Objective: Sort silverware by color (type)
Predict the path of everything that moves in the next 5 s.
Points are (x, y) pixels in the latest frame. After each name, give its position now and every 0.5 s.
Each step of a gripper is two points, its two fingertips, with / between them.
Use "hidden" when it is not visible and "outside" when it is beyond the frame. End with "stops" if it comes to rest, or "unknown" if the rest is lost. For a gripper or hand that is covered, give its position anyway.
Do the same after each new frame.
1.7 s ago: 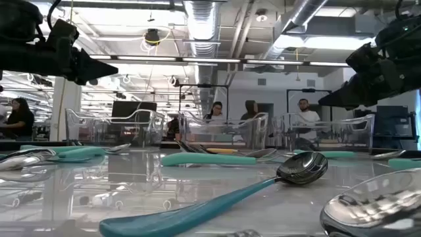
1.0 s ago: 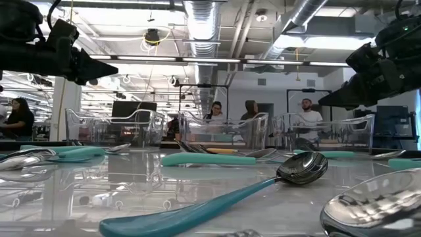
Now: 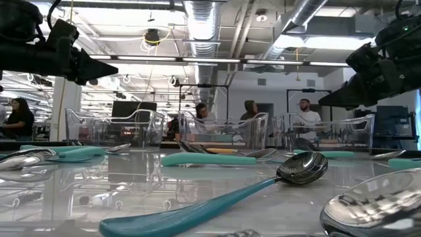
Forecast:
spoon with mint green handle: (349, 155) (349, 155) (349, 155) (349, 155) (349, 155) (349, 155) (349, 155) (350, 155) (328, 137) (319, 126) (314, 117)
robot's left gripper: (117, 72)/(117, 72) (117, 72)/(117, 72) (117, 74)/(117, 74) (117, 73)/(117, 73) (119, 43)/(119, 43) (146, 60)/(146, 60) (153, 65)/(154, 58) (152, 67)/(154, 59) (151, 71)/(153, 64) stops
robot's right gripper: (320, 104)/(318, 105) (320, 104)/(318, 105) (320, 104)/(318, 105) (318, 99)/(317, 101) (306, 30)/(305, 35) (330, 106)/(330, 109) (343, 151)/(341, 152) (348, 163)/(346, 162) (329, 143)/(328, 144) (299, 85)/(299, 86) (307, 96)/(306, 95)

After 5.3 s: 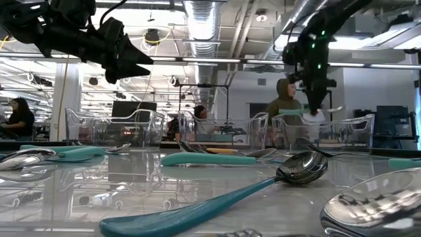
spoon with mint green handle: (310, 111) (318, 138) (322, 149) stops
spoon with orange handle: (241, 153) (241, 153) (241, 153) (241, 153) (241, 153) (241, 153) (241, 153) (241, 153) (233, 145) (209, 108) (167, 102)
robot's left gripper: (150, 72)/(153, 63) (150, 72)/(153, 63) (147, 82)/(150, 73) (127, 111)/(127, 106) (90, 138)/(93, 134) (154, 108)/(150, 109) (231, 116)/(222, 121) (241, 156)/(226, 161) (226, 163)/(224, 164) (213, 109)/(212, 109) (153, 89)/(152, 89)
robot's right gripper: (313, 115)/(312, 114) (323, 137)/(322, 137) (327, 125)/(325, 124) (317, 84)/(323, 88) (306, 70)/(310, 76) (294, 65)/(298, 71) (297, 59)/(299, 67) (297, 59)/(299, 66) (296, 59)/(298, 66) (285, 57)/(288, 64) (269, 48)/(273, 56)

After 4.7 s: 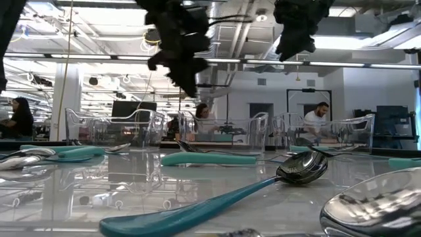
spoon with orange handle: (199, 93) (146, 109) (123, 119) (120, 126) (116, 144) stops
metal fork with slim handle: (229, 153) (229, 153) (229, 153) (229, 153) (229, 153) (229, 153) (229, 153) (232, 147) (231, 120) (229, 88) (222, 124)
robot's left gripper: (191, 98)/(190, 98) (131, 103)/(130, 104) (116, 128)/(116, 129) (117, 131)/(117, 134) (121, 110)/(121, 108) (139, 71)/(137, 65) (146, 70)/(144, 64) (148, 68)/(146, 61) (157, 60)/(156, 53) (154, 64)/(155, 56) (153, 62)/(155, 53)
robot's right gripper: (275, 53)/(279, 60) (263, 44)/(267, 52) (262, 43)/(266, 51) (262, 41)/(266, 50) (252, 53)/(256, 61) (216, 122)/(222, 126) (214, 154)/(219, 154) (222, 152)/(222, 152) (220, 63)/(220, 63) (224, 85)/(224, 85) (219, 122)/(219, 122)

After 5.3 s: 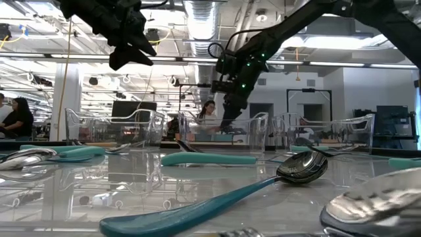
metal fork with slim handle: (222, 131) (220, 146) stops
fork with dark blue handle: (352, 155) (352, 155) (352, 155) (352, 155) (352, 155) (346, 150) (318, 126) (249, 80) (221, 100) (226, 127) (226, 142)
robot's right gripper: (221, 127)/(221, 127) (230, 109)/(231, 109) (284, 74)/(285, 79) (326, 107)/(328, 110) (343, 138)/(345, 138) (358, 163)/(359, 162) (325, 139)/(325, 139) (233, 60)/(234, 60) (223, 114)/(223, 114) (226, 136)/(226, 136) (225, 139)/(225, 139)

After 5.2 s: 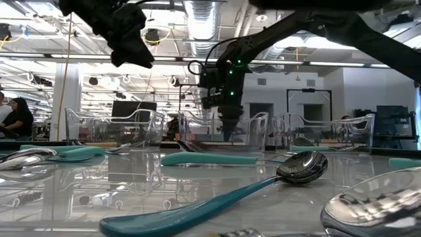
spoon with mint green handle: (75, 149) (75, 149) (75, 149) (75, 149) (94, 135) (143, 98) (210, 3) (211, 4) (213, 7) (232, 23) (262, 47)
robot's left gripper: (152, 67)/(153, 62) (129, 83)/(130, 76) (93, 120)/(98, 119) (86, 146)/(91, 147) (87, 157)/(88, 158) (154, 99)/(154, 98) outside outside (220, 2)/outside (218, 18)/(218, 16) (254, 63)/(255, 62)
robot's right gripper: (227, 139)/(227, 139) (241, 79)/(243, 80) outside outside outside outside outside outside outside (259, 32)/(259, 37) (319, 54)/(321, 57)

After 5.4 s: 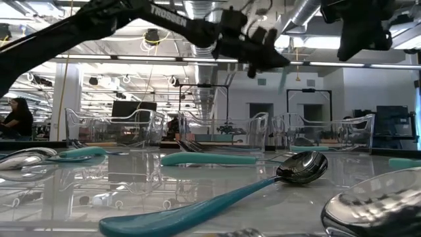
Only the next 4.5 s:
spoon with mint green handle: (286, 67) (294, 84) (292, 107) (303, 137) (313, 147) stops
utensil with mint green handle: (409, 164) (409, 164) (409, 164) (409, 164) (409, 164) (409, 164) (409, 164) (409, 164) (407, 164) (399, 163)
robot's left gripper: (290, 62)/(291, 62) (297, 81)/(298, 81) (296, 103)/(297, 102) (293, 95)/(299, 93) (249, 45)/(253, 40) (183, 7)/outside (159, 19)/(156, 6) (155, 31)/(153, 17) (158, 27)/(156, 13) (158, 27)/(156, 13)
robot's right gripper: (340, 59)/(342, 62) (336, 58)/(338, 61) (335, 56)/(337, 59) (335, 56)/(336, 60) (332, 52)/(332, 56) outside outside outside outside/(418, 175) (409, 138)/(397, 137)

